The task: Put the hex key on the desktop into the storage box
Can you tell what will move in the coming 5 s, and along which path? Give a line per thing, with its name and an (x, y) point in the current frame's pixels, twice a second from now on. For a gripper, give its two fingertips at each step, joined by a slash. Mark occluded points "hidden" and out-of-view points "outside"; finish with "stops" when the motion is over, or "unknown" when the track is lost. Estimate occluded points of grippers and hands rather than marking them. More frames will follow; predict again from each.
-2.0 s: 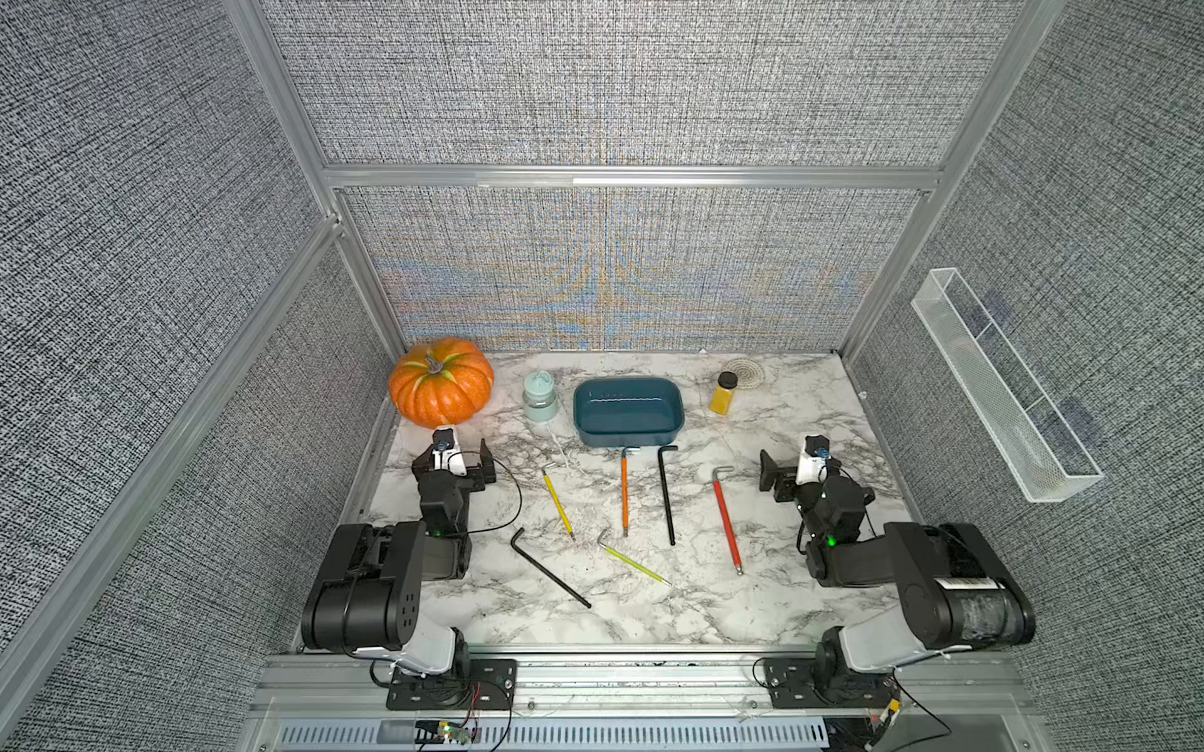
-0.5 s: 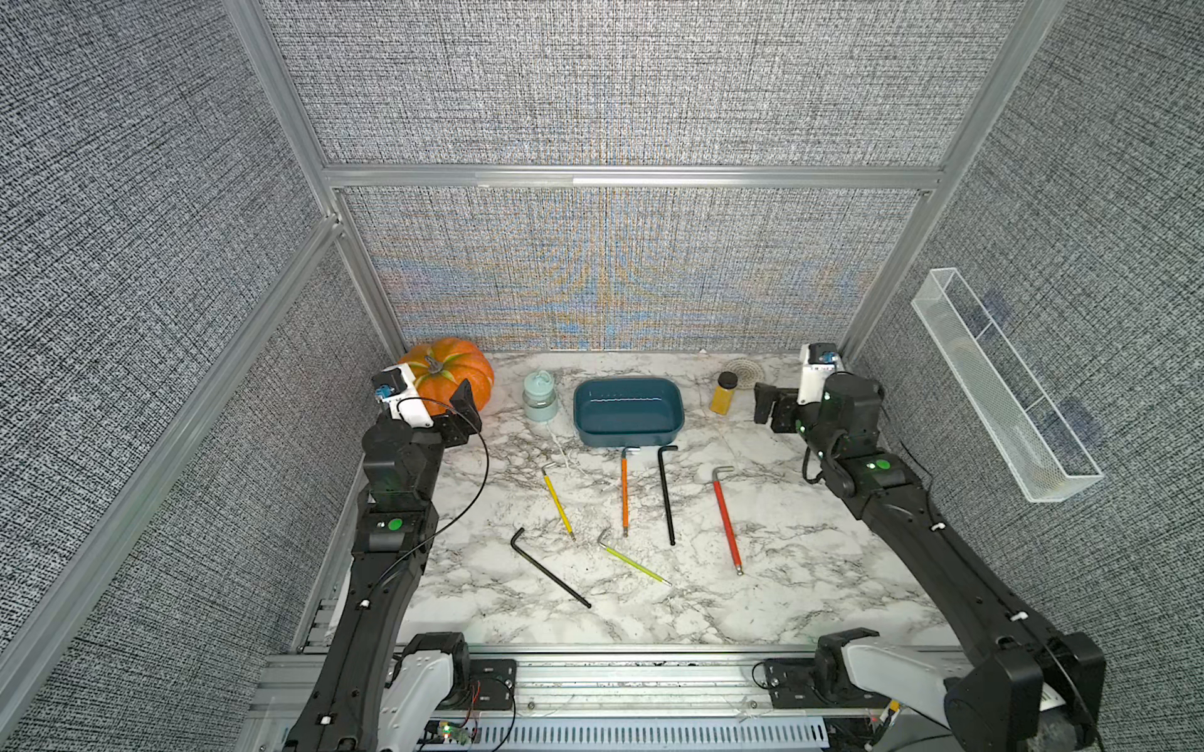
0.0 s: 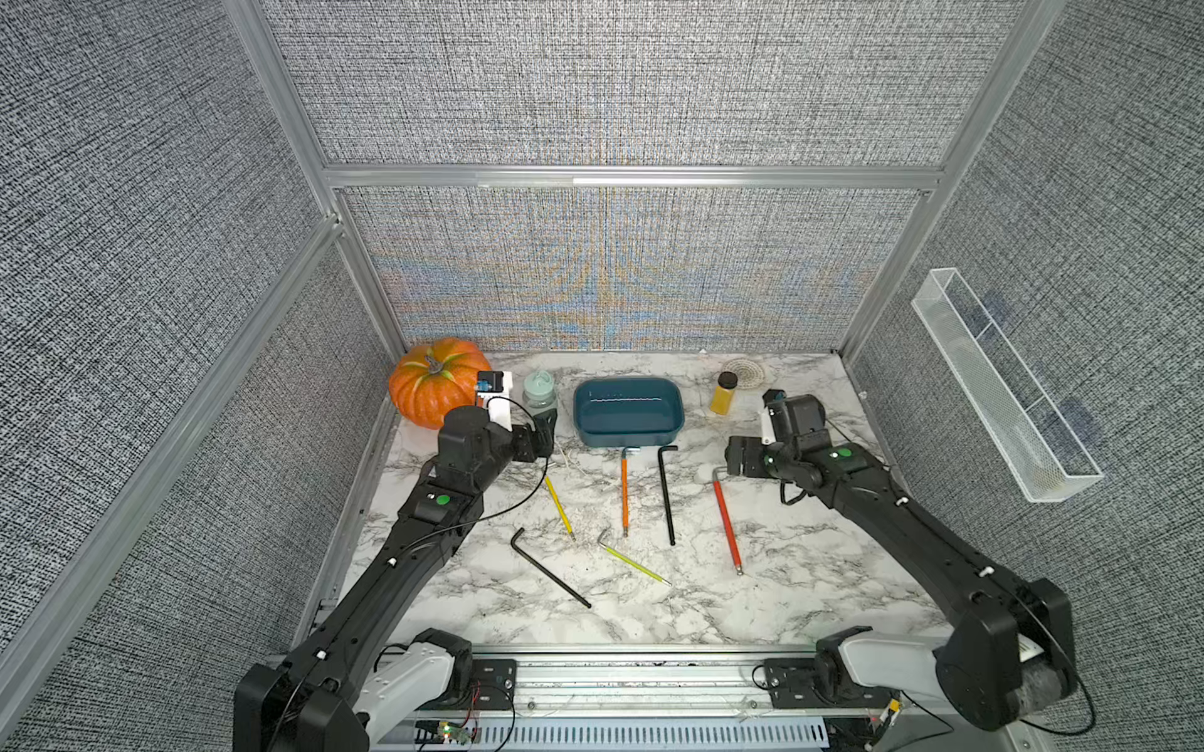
red hex key: (726, 519) (726, 519) (726, 519) (726, 519) (725, 509) (721, 447) (689, 386) (651, 376) (638, 387) (634, 399) (630, 408)
robot's left gripper: (510, 409)/(555, 412) (541, 417)/(583, 423) (544, 416)/(585, 422) (541, 417)/(583, 423) (539, 419)/(582, 425) (537, 416)/(580, 422) stops
robot's right gripper: (727, 453)/(773, 455) (711, 494)/(745, 496) (714, 506)/(739, 507) (718, 508)/(731, 508) (720, 506)/(725, 505) (714, 436)/(720, 434) (678, 374)/(682, 370) (638, 369)/(641, 365) (622, 378)/(624, 374) (622, 396)/(624, 392) (619, 411)/(621, 407)

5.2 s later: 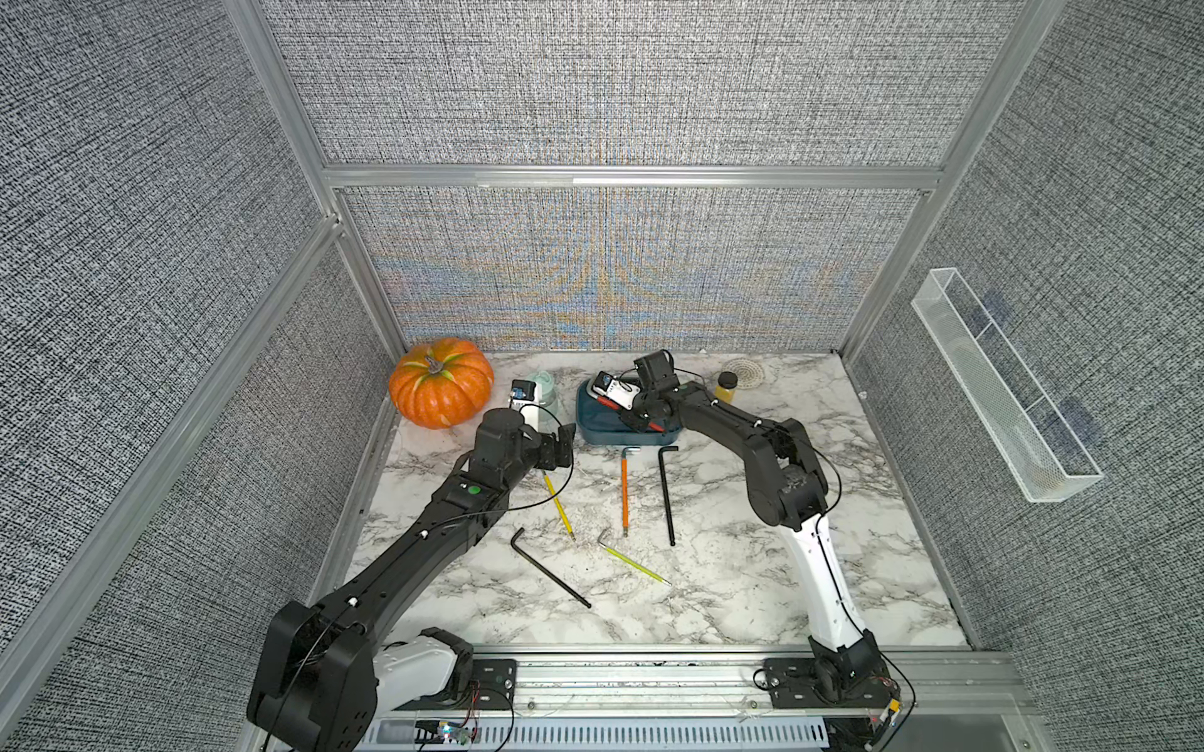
black hex key: (666, 494) (666, 496) (666, 498) (666, 498) (666, 498) (666, 498) (666, 498) (667, 498) (669, 502) (672, 506) (670, 470)
robot's right gripper: (617, 412)/(620, 407) (615, 420)/(622, 405) (610, 370)/(626, 350) (635, 375)/(673, 358) (642, 443)/(681, 434) (654, 485)/(677, 483) (658, 497)/(678, 495) (658, 497)/(672, 495) (664, 498)/(667, 497) (668, 505)/(672, 504) (663, 478)/(668, 475)

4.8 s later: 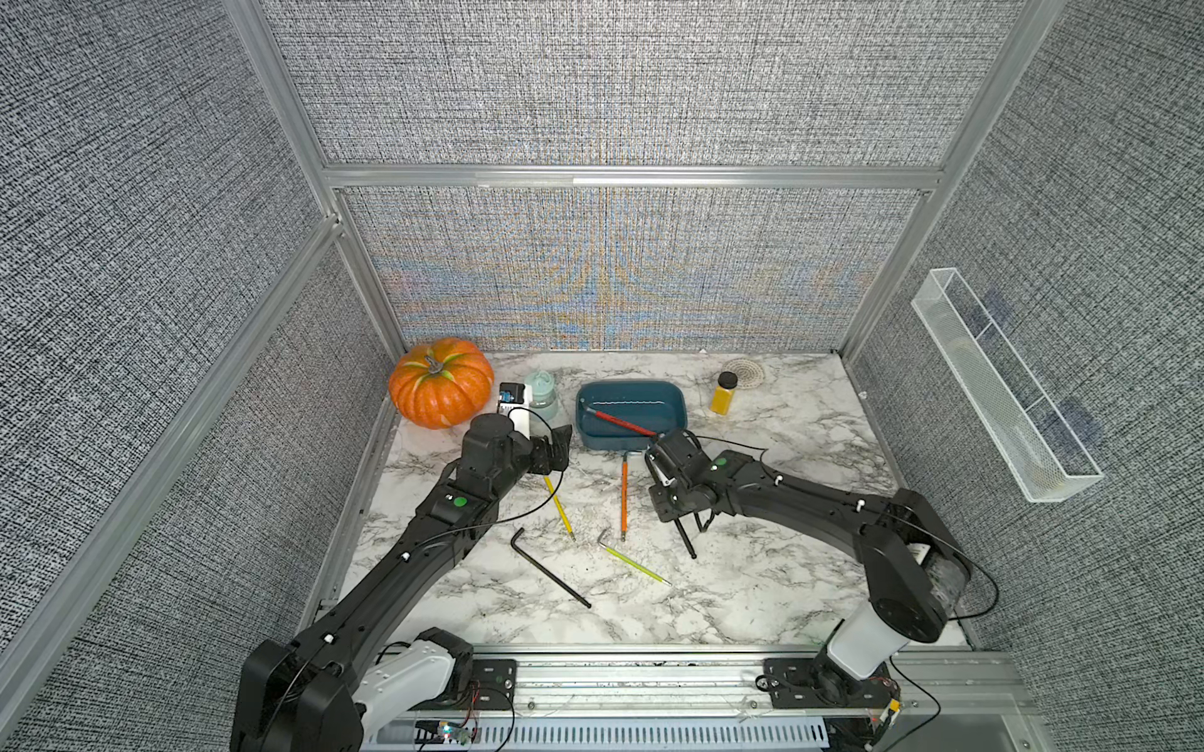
black hex key: (672, 504) (666, 423) (649, 374) (625, 385) (626, 397) (626, 409) stops
robot's right gripper: (664, 500)/(668, 498) (661, 416)/(665, 413) (644, 375)/(647, 372) (625, 392)/(627, 389) (626, 408)/(628, 405) (627, 418)/(629, 415) (623, 424)/(628, 414) (622, 422)/(631, 406) (613, 369)/(640, 341) (609, 452)/(633, 429) (601, 512)/(636, 488)

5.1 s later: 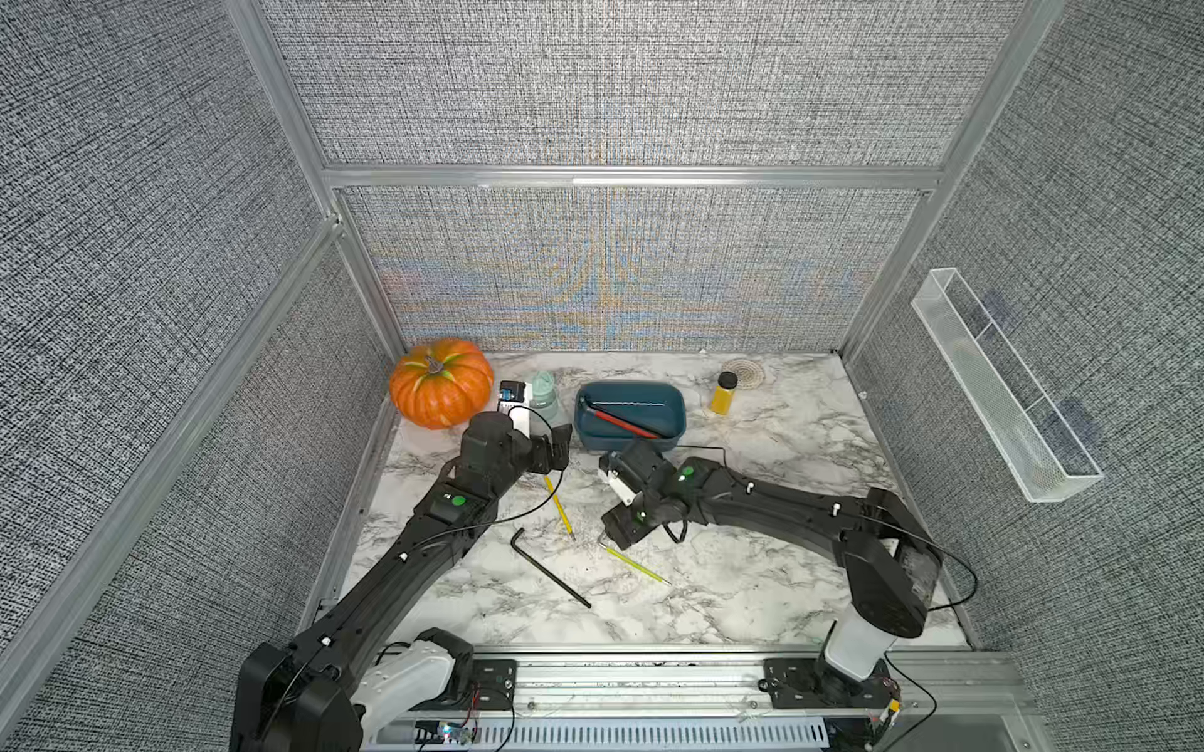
lime green hex key: (630, 560) (630, 560) (630, 562) (636, 550) (658, 490) (658, 426) (644, 408) (633, 419) (629, 425) (624, 429) (619, 431)
robot's left gripper: (523, 422)/(570, 427) (524, 425)/(571, 430) (539, 425)/(584, 434) (544, 426)/(588, 433) (558, 400)/(601, 404) (570, 405)/(611, 407) (568, 421)/(608, 423) (569, 423)/(609, 425) (567, 418)/(608, 420) stops
robot's right gripper: (608, 534)/(639, 510) (622, 580)/(639, 561) (619, 576)/(635, 559) (625, 566)/(627, 564) (646, 506)/(648, 504) (654, 404)/(657, 402) (638, 397)/(639, 396) (628, 414)/(629, 412) (624, 426)/(626, 424) (617, 428)/(629, 415) (610, 394)/(635, 375)

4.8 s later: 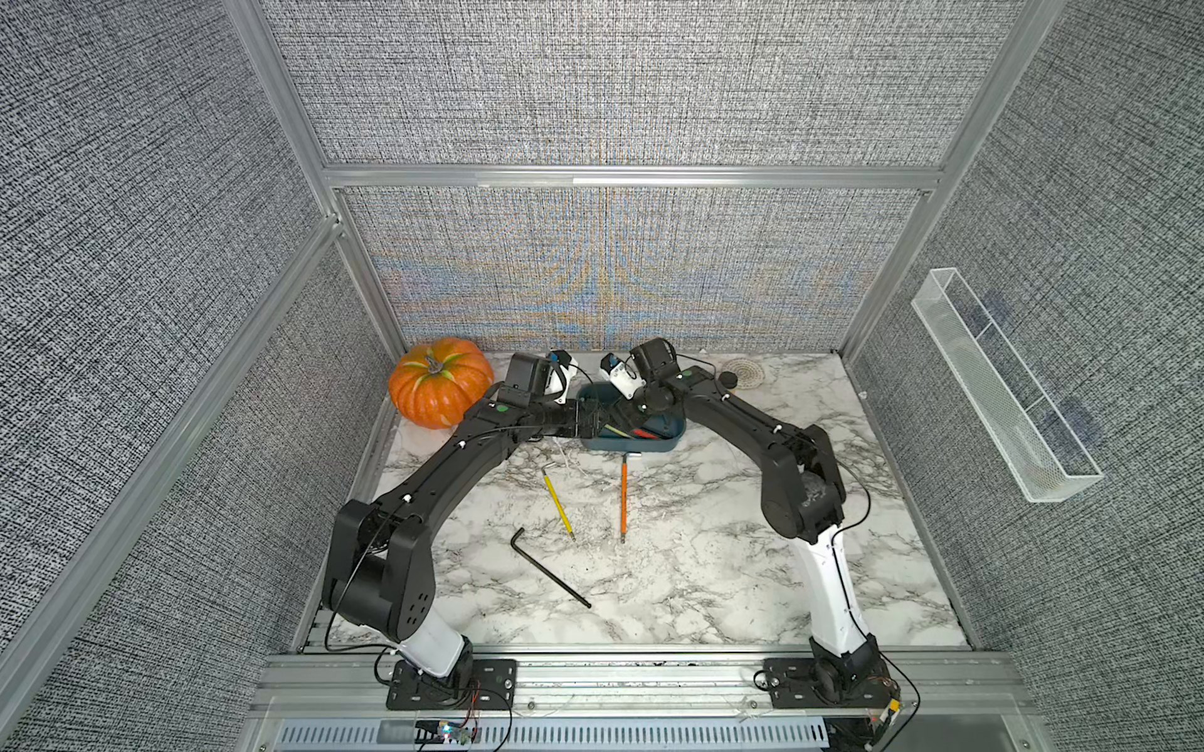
orange hex key: (625, 496) (625, 496) (625, 496) (624, 497) (622, 497) (622, 502) (625, 506) (626, 458) (631, 385) (629, 381) (630, 399)
robot's right gripper: (611, 418)/(633, 397) (618, 405)/(648, 388) (604, 491)/(636, 476) (601, 499)/(631, 490) (611, 504)/(631, 499) (617, 505)/(622, 503) (621, 521)/(626, 518) (630, 461)/(634, 458) (635, 382)/(639, 378) (629, 389)/(633, 386) (630, 411)/(634, 408)

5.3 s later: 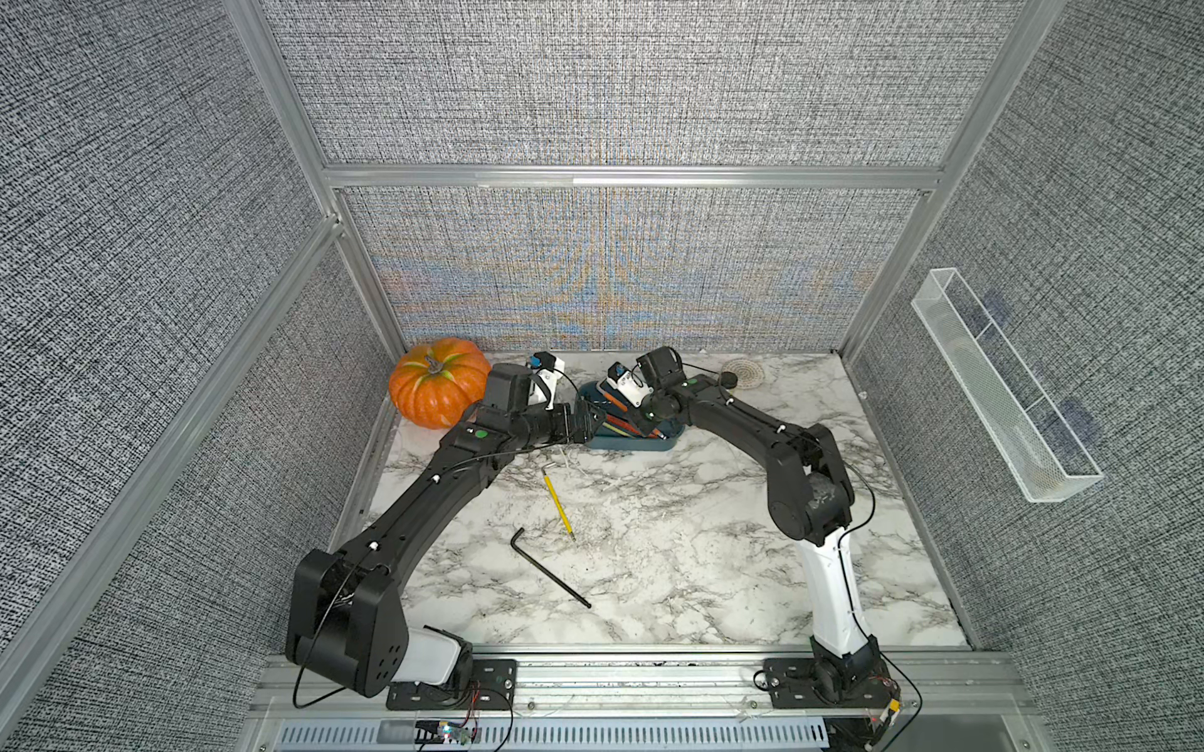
orange hex key: (630, 408) (628, 415) (623, 426) stops
yellow hex key: (557, 500) (557, 500) (557, 500) (557, 500) (557, 500) (557, 500) (557, 500) (557, 500) (561, 504) (569, 506) (581, 502)
robot's left gripper: (565, 416)/(604, 416) (565, 415)/(604, 414) (565, 415)/(604, 414) (565, 414)/(604, 414) (555, 417)/(596, 416) (509, 409)/(557, 405) (484, 416)/(533, 409) (489, 423)/(537, 416) (490, 419)/(538, 413) (494, 416)/(541, 410) (494, 410)/(541, 403)
robot's right gripper: (631, 415)/(635, 411) (630, 420)/(633, 416) (627, 430)/(630, 427) (620, 428)/(635, 411) (613, 406)/(641, 383) (580, 467)/(613, 442) (541, 499)/(572, 481) (552, 514)/(570, 503) (557, 511)/(563, 507) (575, 513)/(578, 512) (593, 496)/(596, 493)

